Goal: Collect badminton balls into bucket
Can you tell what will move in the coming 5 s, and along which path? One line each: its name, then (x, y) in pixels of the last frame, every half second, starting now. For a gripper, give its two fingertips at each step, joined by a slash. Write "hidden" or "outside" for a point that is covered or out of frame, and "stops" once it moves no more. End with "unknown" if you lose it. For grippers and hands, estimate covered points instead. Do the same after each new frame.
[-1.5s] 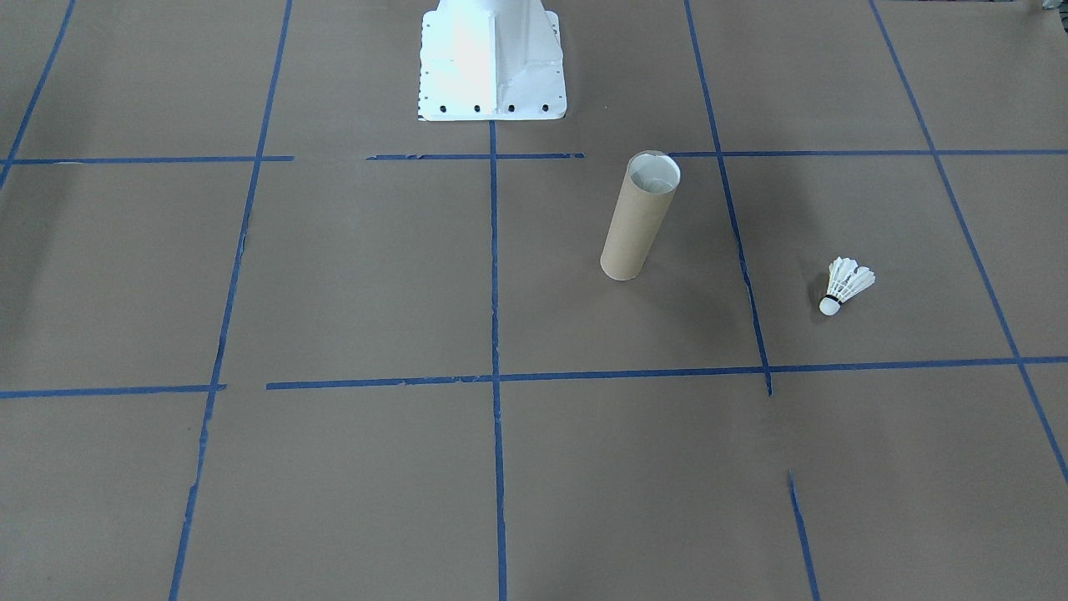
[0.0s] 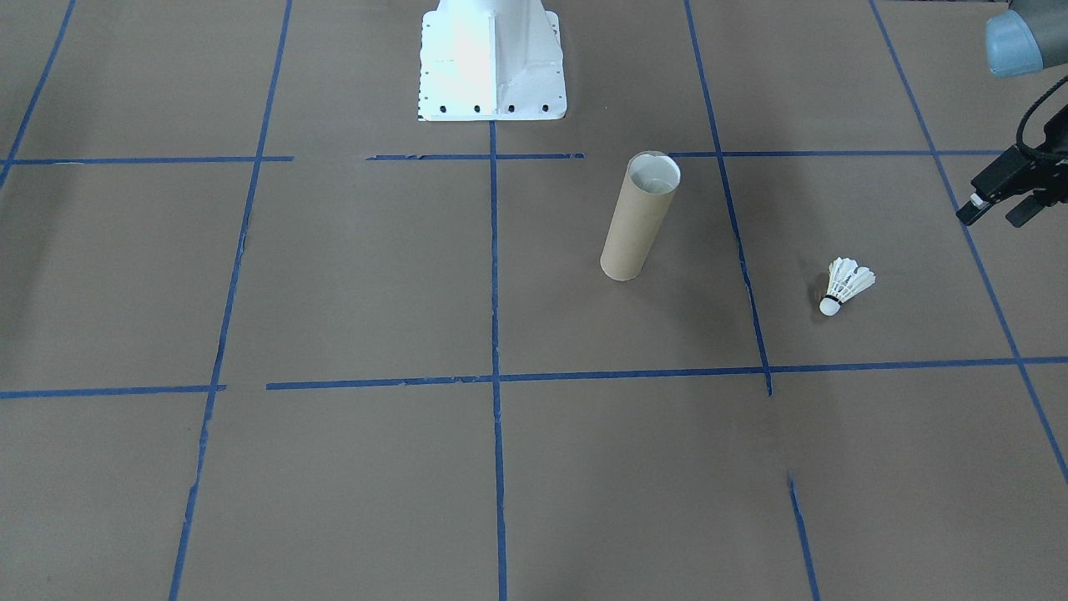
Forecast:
white feather shuttlecock: (846, 284) (846, 284) (846, 284) (846, 284) (846, 284) (847, 283) (848, 283) (838, 267) (815, 236) (820, 221) (846, 216)
black two-finger gripper: (963, 219)/(1013, 222) (925, 240)/(961, 240) (887, 260)/(910, 259) (857, 278)/(870, 274) (849, 286)/(858, 281) (846, 287)/(852, 283) (849, 280)/(856, 276) (840, 261)/(847, 257) (817, 230)/(823, 226) (821, 212)/(827, 209) (843, 202)/(850, 200)

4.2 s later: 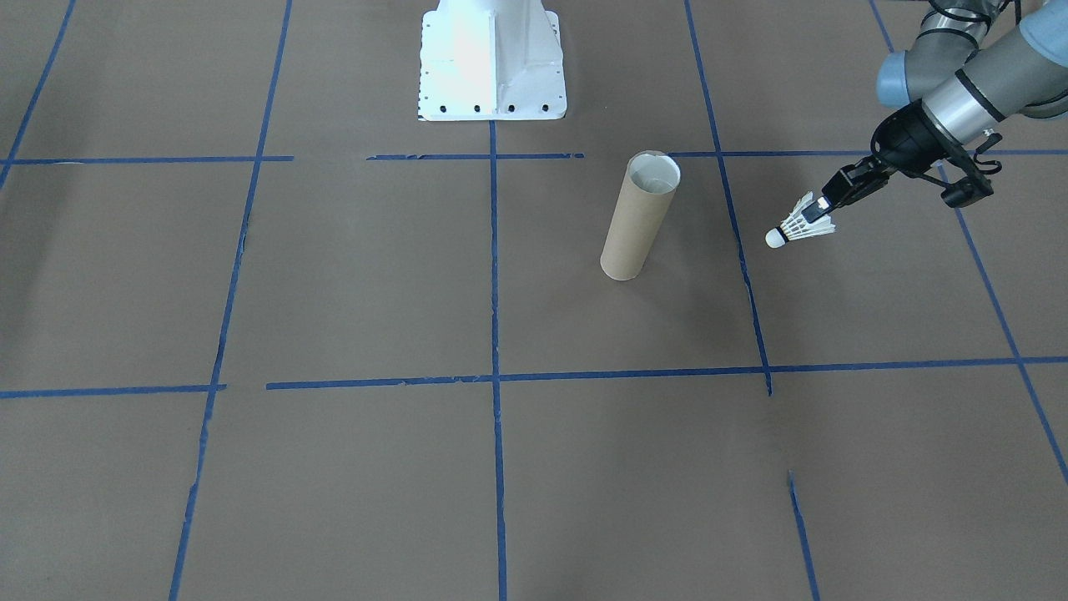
white feather shuttlecock: (804, 222) (831, 220) (855, 210) (877, 197) (869, 169) (851, 136) (799, 121) (740, 111) (709, 114) (693, 125) (677, 136)
black two-finger gripper: (808, 217)/(813, 212) (831, 208)/(837, 206) (852, 194)/(859, 192) (871, 175)/(879, 173) (858, 149)/(866, 147) (834, 120)/(842, 117) (775, 112)/(784, 109) (710, 108)/(718, 106) (678, 116)/(686, 114) (662, 129)/(670, 127) (647, 143)/(655, 139)

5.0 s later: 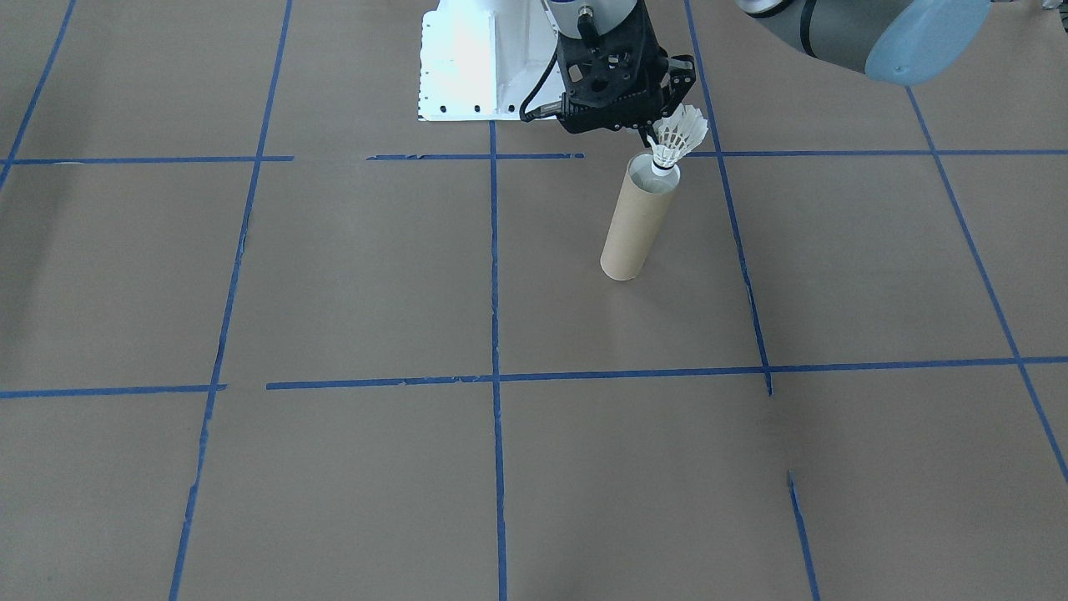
white feather shuttlecock: (676, 137) (668, 150) (660, 163) (652, 175) stops
black two-finger gripper: (646, 144)/(654, 140) (632, 145)/(666, 137) (618, 147)/(678, 135) (605, 149)/(690, 132) (697, 198)/(792, 193) (789, 247)/(894, 254) (888, 264)/(964, 273) (989, 275)/(1029, 285) (1051, 282)/(1066, 292) outside outside

